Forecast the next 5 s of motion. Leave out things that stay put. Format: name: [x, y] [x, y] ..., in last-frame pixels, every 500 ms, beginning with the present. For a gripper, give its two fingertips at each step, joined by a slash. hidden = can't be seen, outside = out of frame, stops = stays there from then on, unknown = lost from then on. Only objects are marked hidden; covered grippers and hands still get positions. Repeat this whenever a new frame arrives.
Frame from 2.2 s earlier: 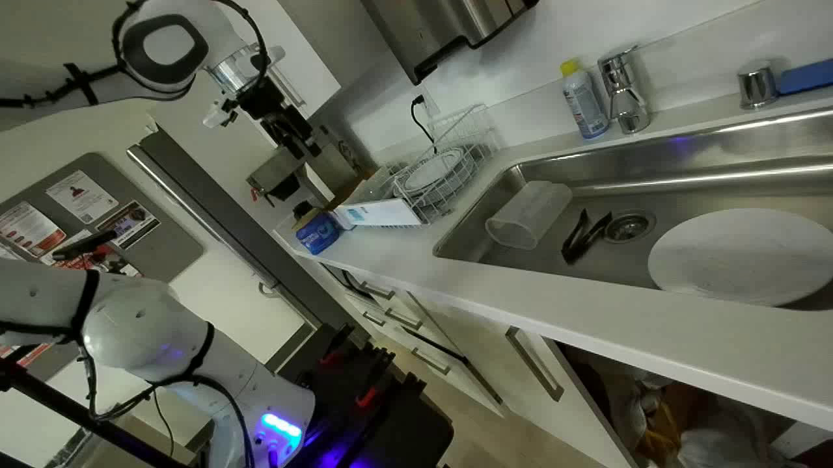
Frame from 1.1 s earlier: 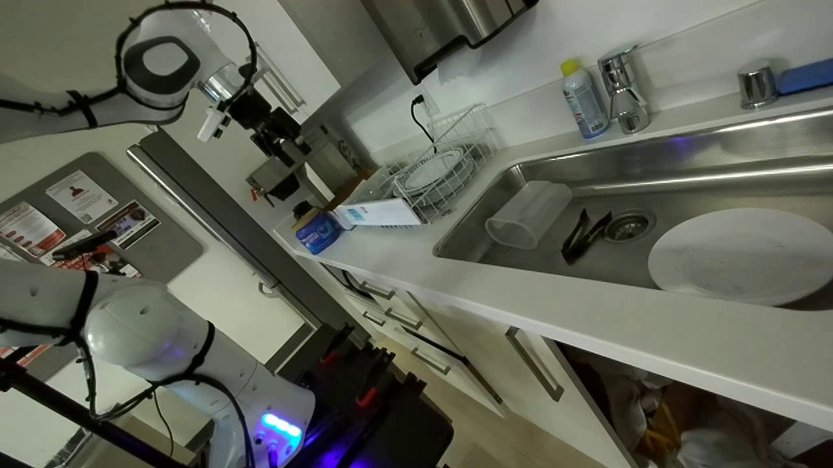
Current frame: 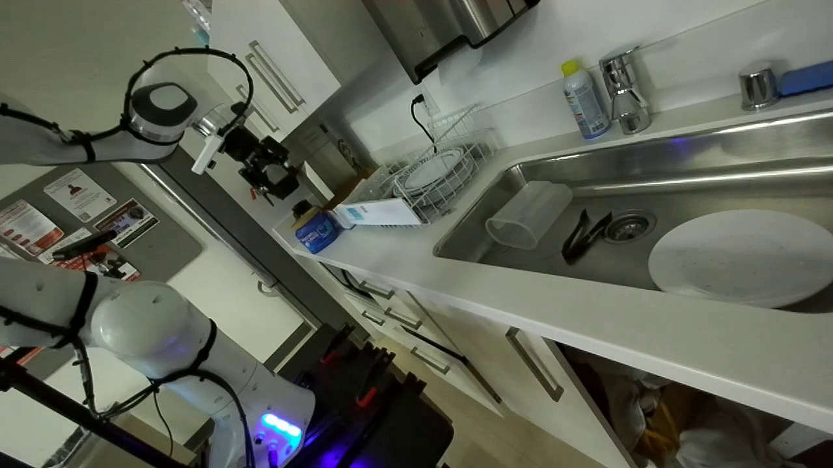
gripper: [297, 175]/[280, 192] [283, 193]/[269, 217] [285, 219]/[273, 245] [290, 231]/[277, 256] [286, 239]/[272, 264] [278, 262]/[268, 289] [295, 283]/[287, 309] [301, 291]/[291, 317] [299, 295]/[294, 321] [304, 303]/[307, 329] [324, 302]/[331, 324]

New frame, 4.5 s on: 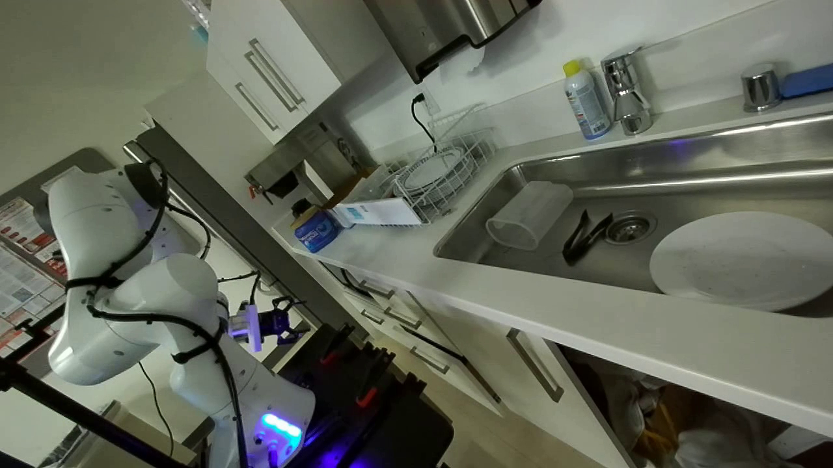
gripper: [306, 303]/[309, 329] [324, 302]/[332, 324] [321, 304]/[331, 325] [321, 302]/[331, 322] [328, 301]/[340, 318] [340, 293]/[354, 308] [347, 286]/[361, 302] [351, 282]/[365, 298] [360, 284]/[368, 292] stops

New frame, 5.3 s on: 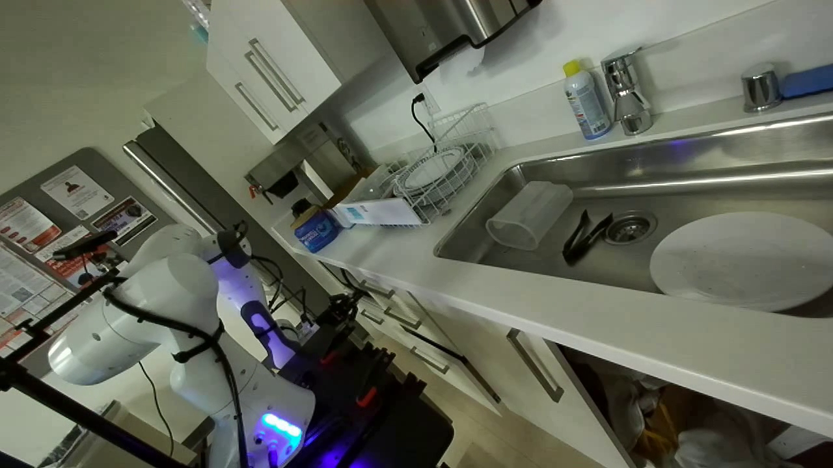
white wooden drawer: [380, 290] [380, 290] [380, 290] [380, 290] [380, 290] [380, 290] [377, 293] [371, 300] [364, 306] stops
gripper: [359, 291]/[362, 294] [352, 289]/[363, 300] [356, 280]/[372, 295] [360, 277]/[375, 292] [368, 280]/[374, 287] [371, 284]/[373, 287] [365, 291]/[367, 294] [349, 308]/[352, 311] [333, 326]/[336, 329] [326, 335]/[328, 337] [313, 331]/[325, 343]

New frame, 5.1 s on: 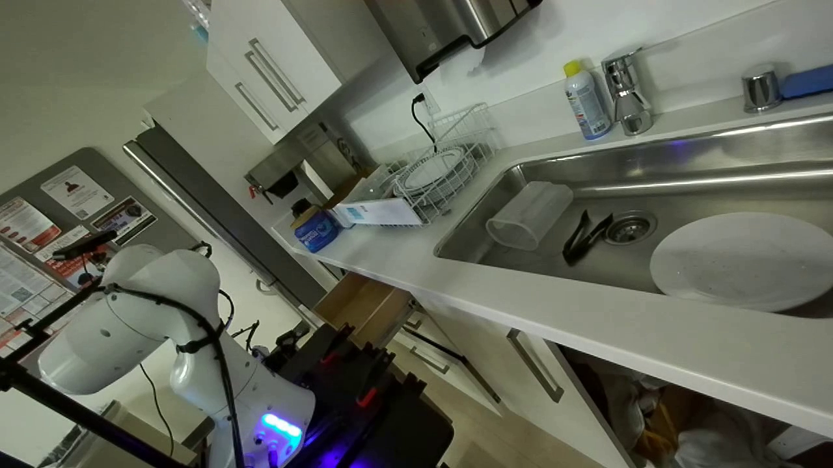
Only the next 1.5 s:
gripper: [310, 330]/[321, 345] [282, 324]/[289, 348] [283, 319]/[279, 345] [266, 295]/[261, 320]

